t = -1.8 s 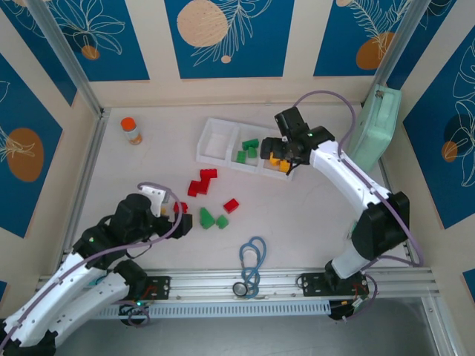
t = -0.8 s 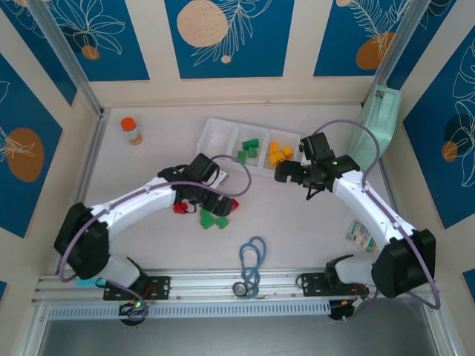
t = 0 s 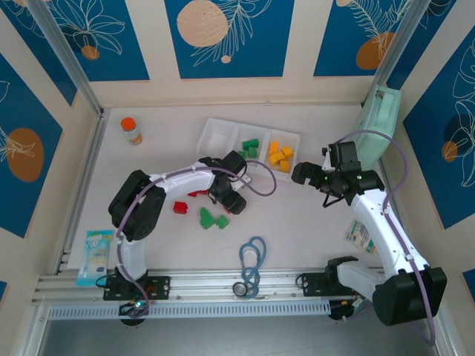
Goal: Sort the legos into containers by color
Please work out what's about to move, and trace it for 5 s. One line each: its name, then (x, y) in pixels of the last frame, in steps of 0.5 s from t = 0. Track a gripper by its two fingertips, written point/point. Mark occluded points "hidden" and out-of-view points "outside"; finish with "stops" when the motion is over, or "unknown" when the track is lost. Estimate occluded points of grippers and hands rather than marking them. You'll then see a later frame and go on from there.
red lego brick: (231, 205) hidden hidden hidden (220, 145) stops
red lego brick: (203, 186) (203, 186) (203, 186) (203, 186) (203, 186) (203, 186) (203, 186) (203, 187) (202, 188) (201, 183) (210, 153)
robot's left gripper: (226, 198)/(238, 209) (226, 202)/(235, 211) (221, 190)/(227, 194) (202, 129)/(209, 130) (211, 137)/(224, 138) (193, 145)/(215, 147) (198, 176)/(214, 179) (200, 182)/(210, 184) (201, 183)/(209, 185) (200, 184)/(204, 185) (209, 145)/(214, 146)
robot's right gripper: (299, 175)/(324, 184) (298, 177)/(323, 185) (298, 179)/(323, 187) (298, 180)/(323, 189) (298, 183)/(323, 192) stops

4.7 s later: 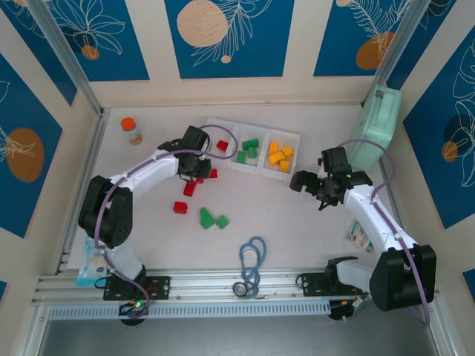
red lego brick: (200, 177) (213, 146) (210, 150) (209, 150) (210, 150) (210, 150) hidden hidden hidden hidden (209, 150)
robot's left gripper: (201, 171)/(205, 172) (215, 135)/(219, 135) (207, 132)/(223, 135) (189, 138)/(214, 143) (191, 172)/(215, 174) (197, 177)/(218, 178) (203, 172)/(220, 172) (204, 170)/(220, 170) (203, 171)/(218, 172) (197, 170)/(212, 171) (201, 136)/(217, 138)
robot's right gripper: (297, 186)/(321, 195) (298, 183)/(323, 192) (293, 182)/(316, 190) (291, 185)/(314, 193) (281, 189)/(305, 196) (280, 192)/(304, 197) (280, 191)/(304, 197) (279, 193)/(303, 198) (278, 193)/(302, 198) (279, 192)/(303, 197) (280, 190)/(304, 194)

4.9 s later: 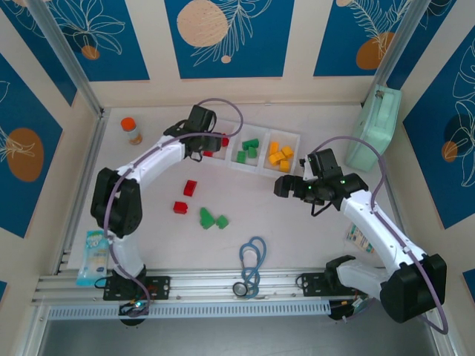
red lego brick: (190, 188) (190, 188) (190, 188) (190, 188) (190, 188) (190, 188) (189, 188) hidden hidden hidden (213, 135)
robot's left gripper: (199, 140)/(214, 142) (206, 139)/(220, 141) (204, 144)/(223, 145) (193, 146)/(216, 148) (180, 170)/(204, 174) (177, 184)/(196, 186) (182, 189)/(192, 190) (182, 184)/(189, 184) (189, 151)/(196, 150) (201, 143)/(209, 142) (206, 133)/(218, 132)
robot's right gripper: (279, 190)/(304, 194) (282, 194)/(307, 199) (282, 194)/(307, 199) (282, 195)/(306, 200) (276, 195)/(301, 200) (275, 195)/(299, 199) (275, 195)/(300, 199) (276, 195)/(301, 200) (278, 194)/(302, 199) (282, 196)/(307, 201) (287, 199)/(312, 205)

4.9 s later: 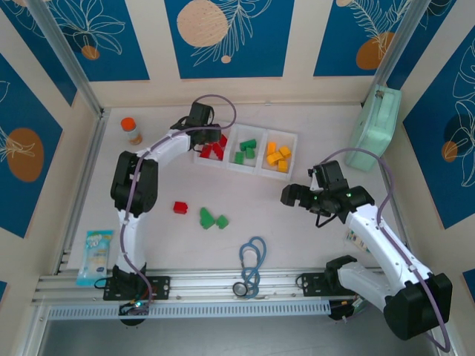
robot's left gripper: (206, 134)/(216, 133) (199, 136)/(216, 134) (171, 159)/(198, 157) (160, 199)/(187, 198) (171, 212)/(191, 213) (175, 210)/(189, 211) (179, 197)/(187, 197) (186, 162)/(194, 162) (199, 138)/(207, 138) (206, 130)/(214, 129) (203, 128)/(221, 127)
robot's right gripper: (287, 198)/(312, 204) (287, 199)/(312, 206) (283, 197)/(308, 204) (272, 197)/(297, 203) (273, 197)/(297, 202) (274, 198)/(299, 203) (273, 196)/(298, 201) (273, 194)/(298, 199) (286, 192)/(311, 198) (289, 196)/(314, 203) (290, 198)/(314, 205)

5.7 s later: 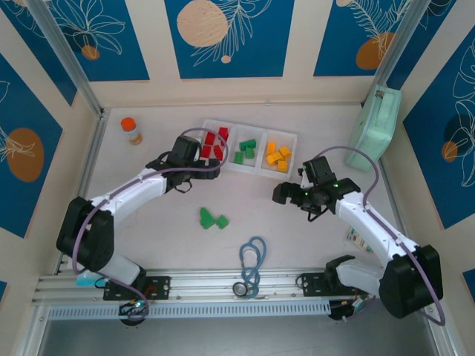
robot's left gripper: (190, 165)/(215, 166) (182, 203)/(203, 201) (191, 210)/(205, 208) (202, 209)/(212, 208) (214, 202)/(220, 201) (204, 205)/(218, 205) (203, 213)/(215, 215) (208, 210)/(217, 212) (208, 209)/(217, 211) (210, 209)/(216, 210) (225, 187)/(231, 189)
robot's right gripper: (278, 198)/(301, 205) (263, 197)/(287, 202) (263, 196)/(288, 200) (265, 196)/(290, 200) (268, 196)/(293, 201) (271, 197)/(296, 202) stops

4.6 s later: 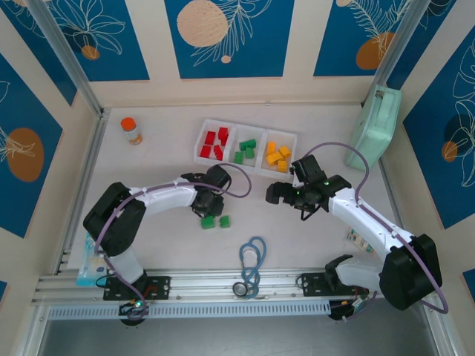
green lego brick: (211, 213) hidden hidden hidden (236, 155) stops
robot's left gripper: (210, 209)/(216, 210) (233, 173)/(238, 174) (243, 142)/(250, 143) (229, 144)/(250, 148) (195, 178)/(220, 181) (178, 217)/(203, 217) (181, 224)/(208, 223) (193, 221)/(217, 220) (198, 220)/(218, 220) (200, 223)/(217, 223) (201, 223)/(212, 224)
robot's right gripper: (272, 198)/(297, 203) (277, 196)/(302, 201) (296, 194)/(321, 203) (292, 195)/(316, 205) (264, 197)/(288, 202) (263, 198)/(287, 203) (264, 196)/(288, 201) (267, 198)/(292, 204) stops

